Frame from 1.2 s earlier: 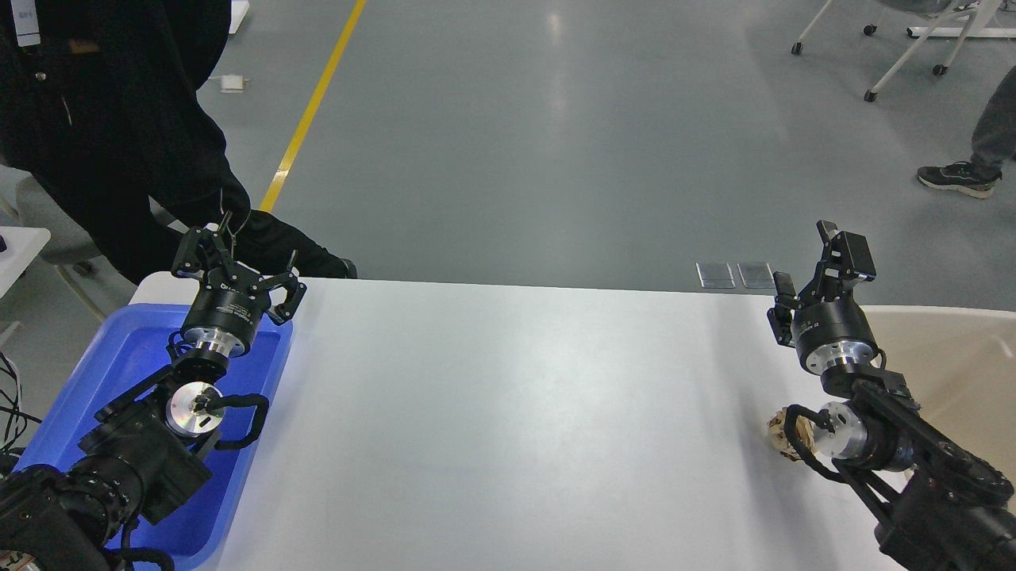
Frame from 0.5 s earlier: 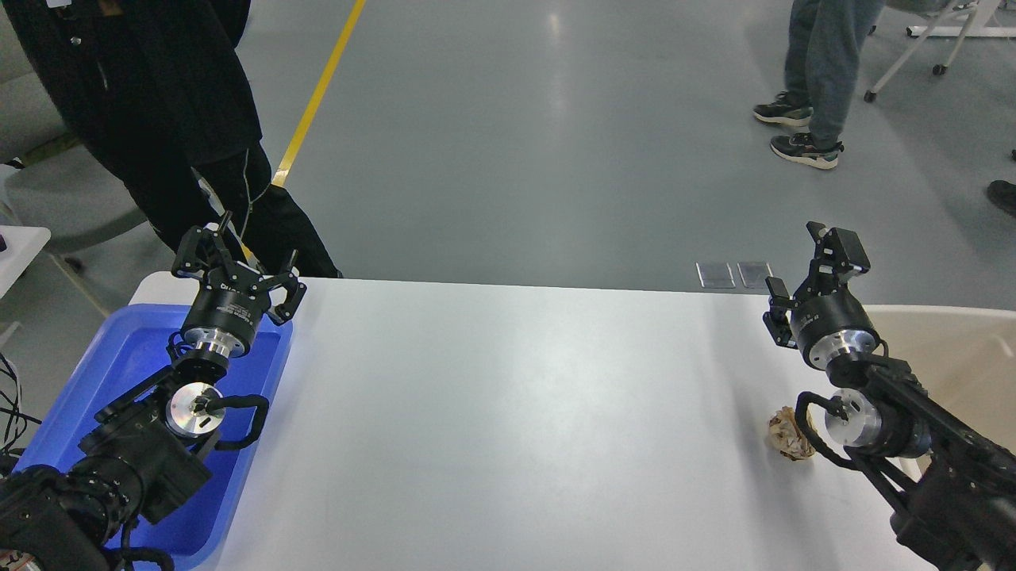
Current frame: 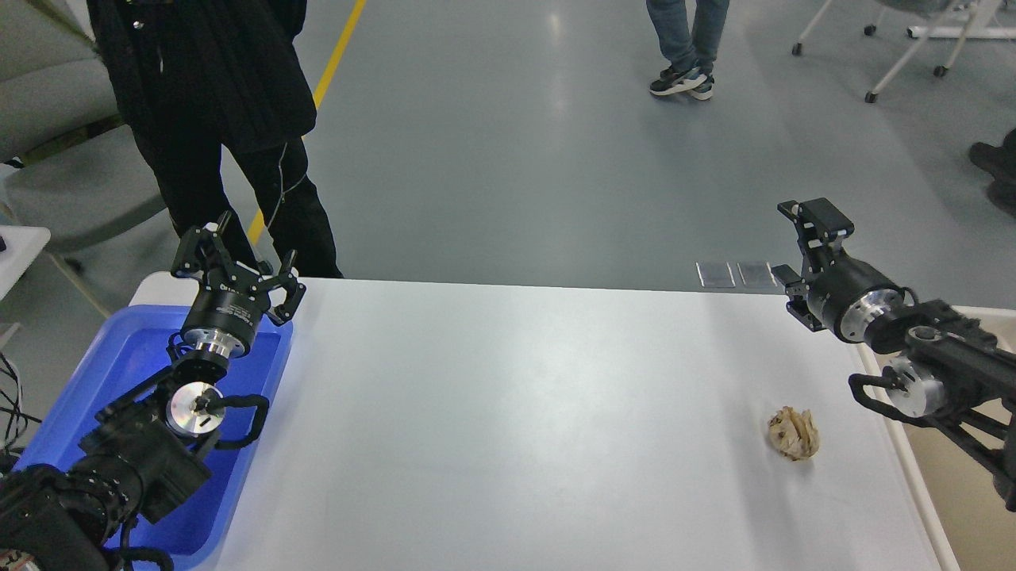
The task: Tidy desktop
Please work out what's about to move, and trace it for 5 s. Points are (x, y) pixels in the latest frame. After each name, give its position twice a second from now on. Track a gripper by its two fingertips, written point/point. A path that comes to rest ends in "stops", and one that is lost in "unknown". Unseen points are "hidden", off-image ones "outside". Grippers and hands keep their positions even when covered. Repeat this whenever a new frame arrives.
crumpled brown paper ball: (792, 433) (792, 433) (792, 433) (792, 433) (792, 433) (797, 431) (797, 425) (808, 395) (833, 342) (893, 318) (986, 327)
robot's right gripper: (795, 195)/(790, 253) (758, 267)/(802, 296) (761, 384)/(818, 375) (750, 426)/(804, 411) (745, 429)/(797, 415) (777, 414)/(777, 414) (775, 415)/(775, 415) (772, 382)/(772, 382) (794, 324)/(794, 324) (824, 286)/(824, 286) (958, 287)/(958, 287)

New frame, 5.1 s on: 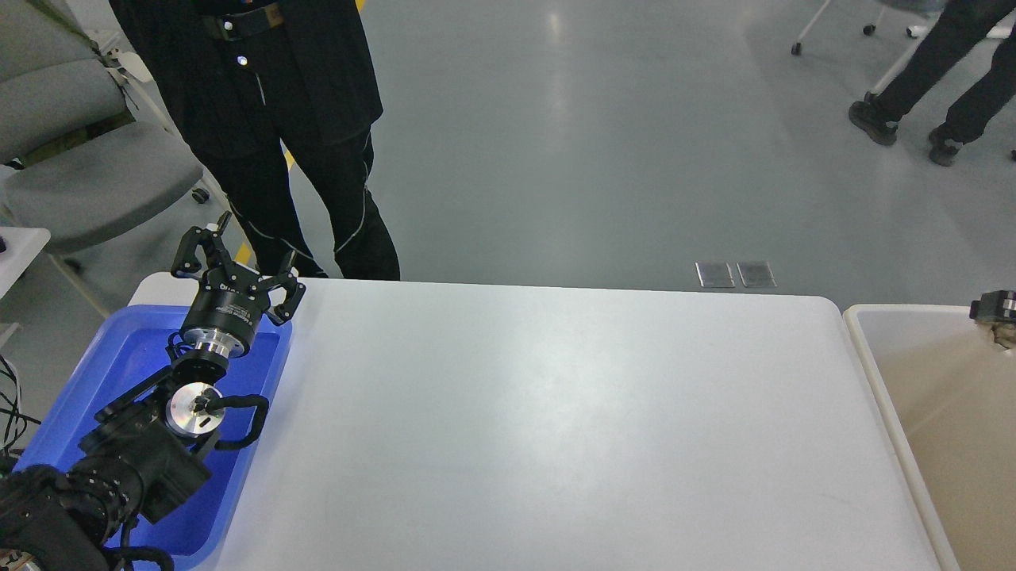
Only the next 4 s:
crumpled brown paper ball: (1003, 328) hidden (1013, 431) (1013, 438) hidden hidden hidden hidden hidden
robot's right gripper: (979, 299)/(979, 299) outside outside outside outside outside (972, 336)/(974, 397) (915, 227)/(875, 281) (835, 207)/(792, 254)

